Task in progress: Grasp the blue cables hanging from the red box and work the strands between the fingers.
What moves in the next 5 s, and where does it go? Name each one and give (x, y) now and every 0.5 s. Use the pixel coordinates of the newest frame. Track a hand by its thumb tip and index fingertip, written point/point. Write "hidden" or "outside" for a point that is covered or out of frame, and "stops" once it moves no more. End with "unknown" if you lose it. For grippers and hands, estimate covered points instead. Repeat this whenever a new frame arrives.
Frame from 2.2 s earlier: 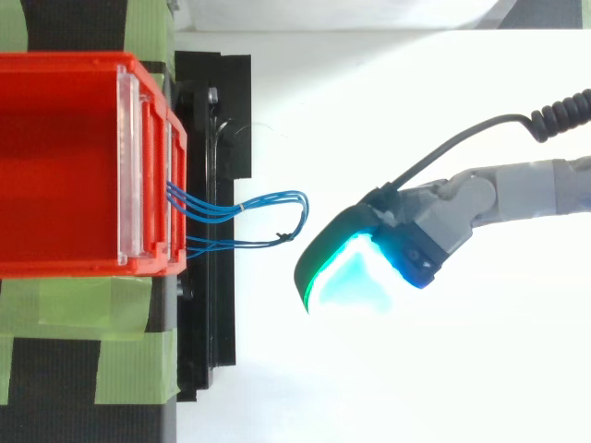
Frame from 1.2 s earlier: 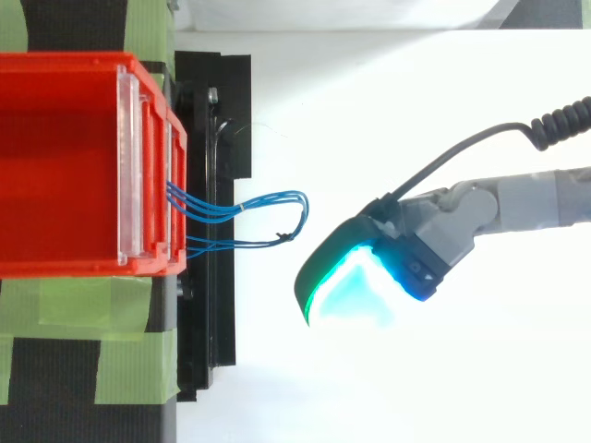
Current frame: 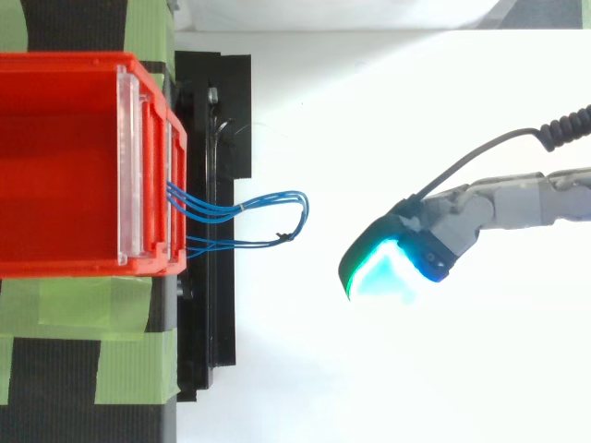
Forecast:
five-fingered robot hand: (589, 355)/(362, 302) (584, 322)/(375, 284) (570, 301)/(382, 275) (568, 274)/(382, 256) (558, 240)/(373, 224) (516, 204)/(351, 195) (468, 181)/(326, 173) (439, 195)/(300, 172) (399, 222)/(263, 190) (359, 237)/(233, 204) (333, 250)/(214, 224)

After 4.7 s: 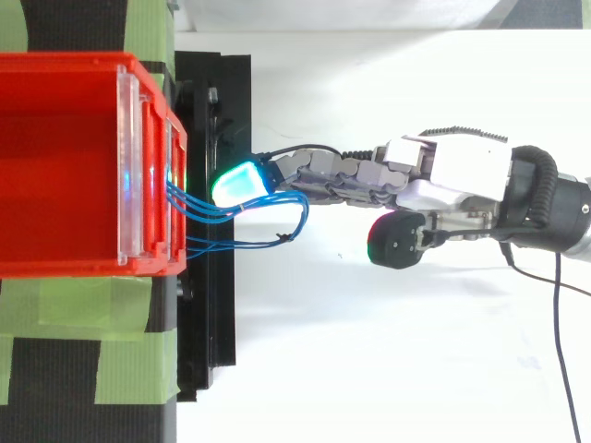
blue cable bundle: (243, 217) (243, 217) (243, 218) (243, 218) (243, 218) (243, 219) (243, 223) stops
five-fingered robot hand: (349, 240)/(222, 205) (323, 256)/(208, 236) (307, 271)/(201, 259) (311, 258)/(200, 251) (322, 244)/(204, 234) (328, 236)/(207, 223) (333, 242)/(213, 223) (338, 254)/(199, 223) (343, 260)/(191, 220) (341, 258)/(193, 219) (339, 251)/(197, 214)

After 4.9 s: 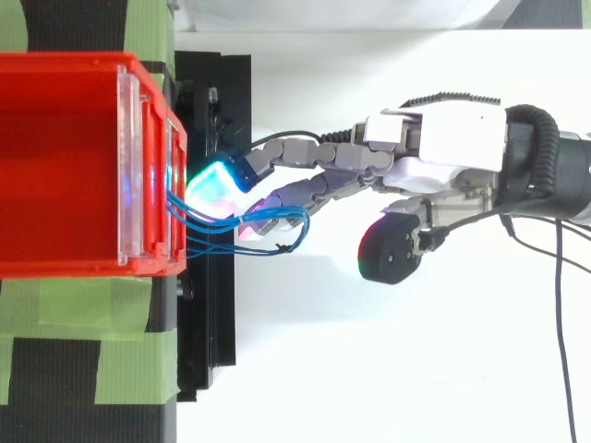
blue cable bundle: (243, 227) (243, 227) (243, 227) (242, 235) (242, 241) (242, 239) (242, 238) (243, 241) (247, 246) (259, 246) (269, 233)
five-fingered robot hand: (336, 252)/(195, 214) (350, 246)/(205, 211) (343, 247)/(203, 218) (351, 271)/(200, 235) (359, 291)/(197, 249) (359, 289)/(197, 248) (353, 285)/(196, 246) (352, 289)/(196, 250) (352, 288)/(196, 252) (352, 291)/(197, 253) (350, 297)/(197, 254)

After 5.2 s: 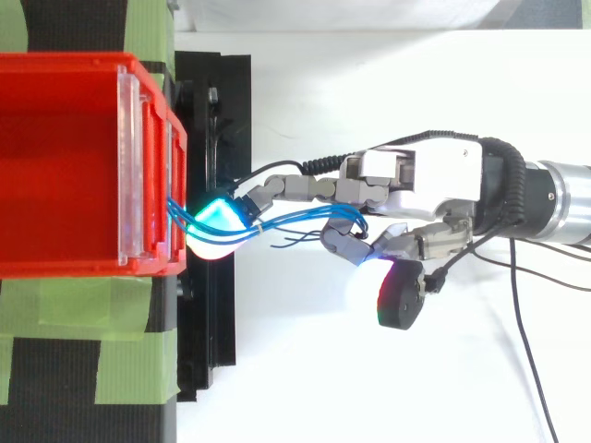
blue cable bundle: (271, 226) (270, 225) (267, 227) (264, 227) (264, 223) (259, 215) stops
five-fingered robot hand: (348, 300)/(198, 254) (338, 305)/(199, 262) (324, 312)/(201, 275) (313, 315)/(205, 283) (307, 317)/(211, 288) (284, 323)/(222, 294) (286, 325)/(229, 298) (286, 324)/(231, 298) (286, 324)/(235, 300) stops

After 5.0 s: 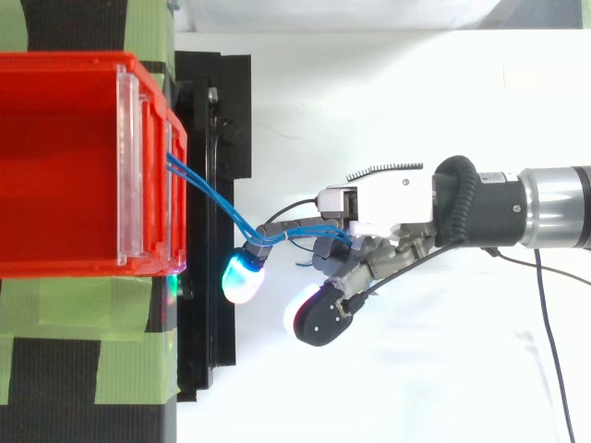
blue cable bundle: (259, 215) (259, 215) (259, 215) (259, 215) (259, 232) (260, 254) (260, 259) (265, 246) (269, 232) (271, 211) (274, 197)
five-fingered robot hand: (286, 324)/(236, 302) (286, 324)/(236, 302) (286, 324)/(240, 303) (286, 324)/(243, 305) (284, 327)/(240, 307) (282, 330)/(235, 309) (279, 317)/(229, 301) (279, 290)/(234, 285) (280, 262)/(240, 270) (275, 230)/(244, 245) (278, 227)/(250, 241)

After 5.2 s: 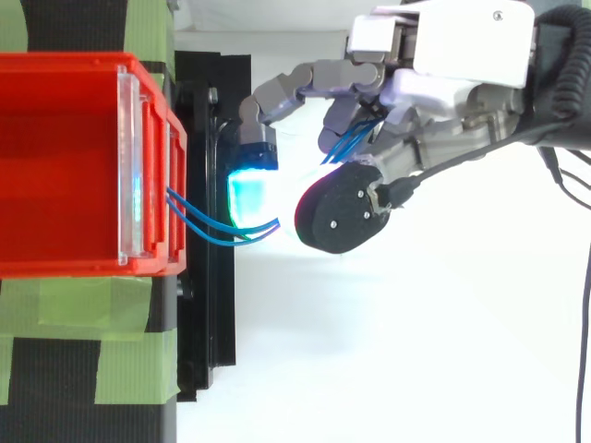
five-fingered robot hand: (279, 225)/(253, 239) (279, 233)/(263, 237) (276, 237)/(271, 235) (267, 235)/(277, 235) (269, 237)/(282, 236) (266, 234)/(247, 221) (265, 233)/(241, 222) (269, 238)/(258, 231) (272, 244)/(265, 234) stops

